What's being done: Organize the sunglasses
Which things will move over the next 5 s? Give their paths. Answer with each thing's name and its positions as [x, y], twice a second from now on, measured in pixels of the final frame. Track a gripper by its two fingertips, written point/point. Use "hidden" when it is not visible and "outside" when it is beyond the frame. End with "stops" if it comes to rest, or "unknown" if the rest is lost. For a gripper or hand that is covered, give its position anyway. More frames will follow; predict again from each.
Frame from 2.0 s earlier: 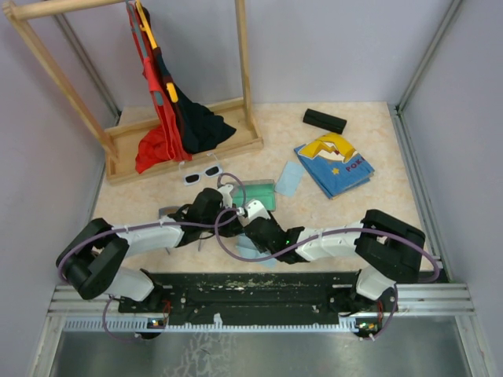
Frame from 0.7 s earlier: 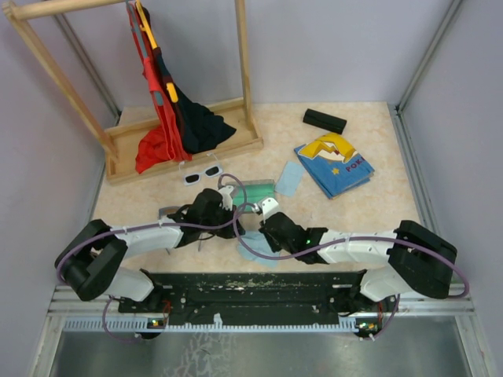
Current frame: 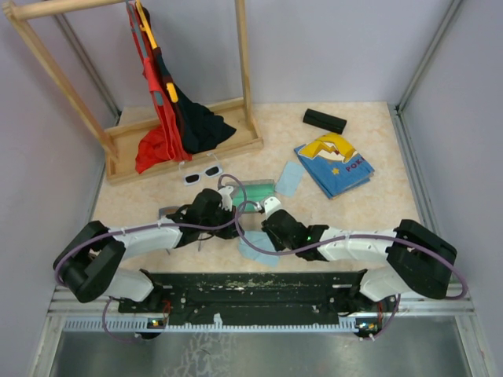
light blue cleaning cloth: [260, 247] [260, 247] [261, 247] [263, 245] [265, 246] [263, 256] [264, 252] [269, 239] stops
robot's left gripper: [244, 232]/[244, 232] [244, 232]/[244, 232] [244, 232]/[244, 232] [246, 227]/[246, 227] [249, 226]/[249, 226] [244, 247]/[244, 247] [244, 234]/[244, 234] [250, 222]/[250, 222] [256, 226]/[256, 226] [254, 232]/[254, 232] [255, 226]/[255, 226]
robot's right gripper: [271, 236]/[273, 235] [272, 237]/[274, 235] [274, 236]/[275, 236] [277, 235]/[277, 234] [272, 229]/[272, 229] [266, 262]/[266, 262] [277, 242]/[277, 241] [281, 225]/[281, 225] [281, 224]/[281, 224] [285, 233]/[286, 233] [282, 232]/[284, 231]

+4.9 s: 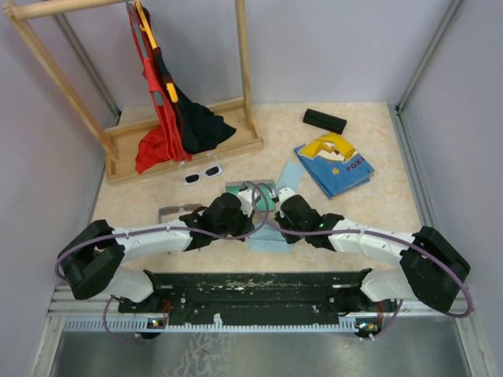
robot's left gripper: [254, 228]/[254, 228] [256, 224]/[256, 224] [255, 225]/[255, 225] [254, 227]/[254, 227] [253, 232]/[253, 232] [249, 241]/[252, 244] [244, 236]/[249, 241] [258, 225]/[263, 230] [261, 227]/[265, 232] [265, 231]/[265, 231] [266, 238]/[266, 238]
robot's right gripper: [282, 233]/[284, 232] [279, 229]/[283, 227] [281, 229]/[284, 227] [282, 232]/[285, 231] [283, 232]/[286, 230] [286, 235]/[290, 233] [289, 231]/[294, 229] [295, 222]/[300, 222] [298, 225]/[303, 226] stops

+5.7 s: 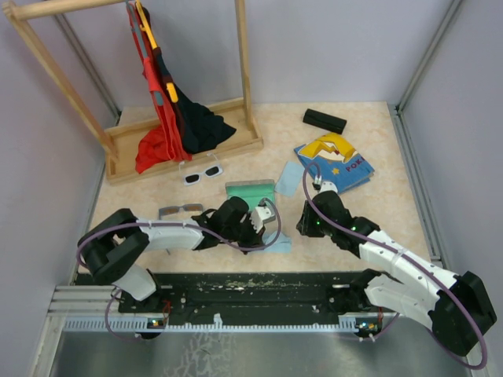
robot's right gripper: [298, 226]/[303, 226] [297, 226]/[303, 226] [297, 226]/[302, 226] [286, 227]/[291, 227] [275, 228]/[282, 228] [269, 230]/[277, 229] [266, 231]/[272, 230] [271, 231]/[278, 230] [274, 231]/[282, 230] [272, 232]/[275, 232] [272, 231]/[273, 231]

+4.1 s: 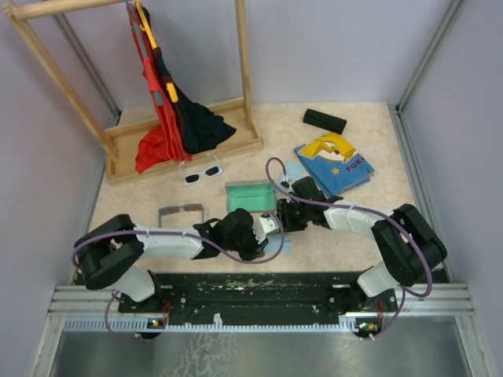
robot's left gripper: [262, 250]/[264, 255] [263, 250]/[265, 255] [263, 250]/[265, 255] [263, 249]/[265, 255] [263, 249]/[265, 254] [263, 249]/[265, 254] [263, 249]/[265, 254] [263, 249]/[265, 254] [262, 249]/[265, 254] [262, 249]/[265, 255] [262, 239]/[268, 250]
robot's right gripper: [274, 231]/[281, 230] [272, 231]/[273, 231] [272, 228]/[275, 228] [273, 231]/[281, 230] [275, 232]/[275, 232] [275, 228]/[279, 228] [273, 232]/[281, 231] [274, 232]/[274, 232] [276, 233]/[277, 233] [280, 241]/[283, 241] [288, 230]/[294, 229]

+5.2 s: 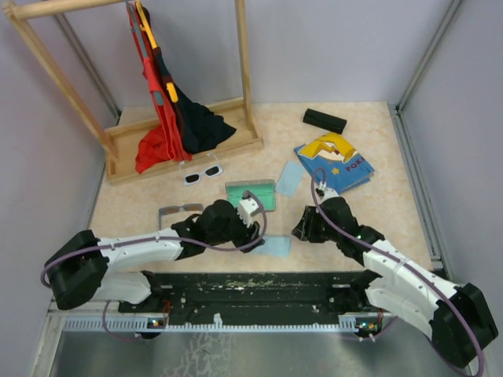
light blue cleaning cloth: [269, 245] [268, 245] [268, 245] [268, 245] [268, 244] [267, 243] [267, 243] [267, 242] [263, 236] [257, 223] [253, 212]
robot's left gripper: [256, 232]/[264, 241] [246, 233]/[255, 238] [246, 231]/[256, 235] [245, 231]/[256, 235] [245, 232]/[256, 234] [244, 235]/[253, 235] [246, 236]/[254, 236] [249, 236]/[251, 236] [248, 230]/[248, 230] [242, 217]/[242, 217] [236, 204]/[236, 204]
robot's right gripper: [292, 232]/[300, 232] [289, 236]/[297, 238] [287, 238]/[293, 239] [284, 238]/[288, 240] [288, 239]/[289, 239] [286, 234]/[286, 234] [286, 233]/[286, 233] [285, 233]/[286, 233] [280, 228]/[280, 228] [273, 212]/[273, 212] [269, 201]/[269, 201]

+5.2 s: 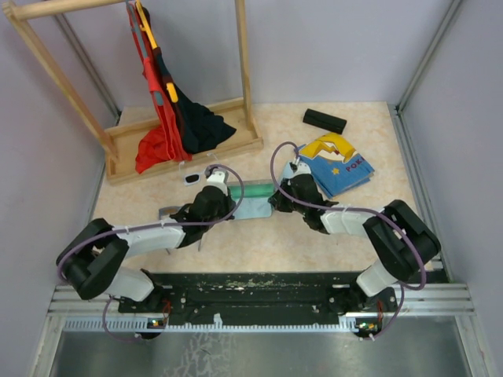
grey-framed sunglasses: [182, 220] [182, 220] [182, 220] [182, 220] [182, 220] [182, 220] [182, 220] [185, 218] [214, 214] [274, 235] [292, 237]
robot's left gripper: [234, 202]/[234, 202] [233, 199]/[233, 199] [234, 196]/[234, 196] [234, 197]/[234, 197] [227, 194]/[237, 196] [214, 192]/[225, 192] [200, 220]/[215, 218] [205, 221]/[208, 221] [240, 223]/[240, 223] [280, 263]/[280, 263] [294, 262]/[294, 263]
robot's right gripper: [270, 199]/[270, 199] [268, 193]/[268, 193] [268, 192]/[268, 192] [268, 192]/[268, 193] [266, 190]/[270, 191] [278, 196]/[285, 197] [291, 207]/[300, 208] [296, 210]/[305, 211] [314, 193]/[324, 194] [335, 192]/[346, 193] [333, 200]/[344, 201]

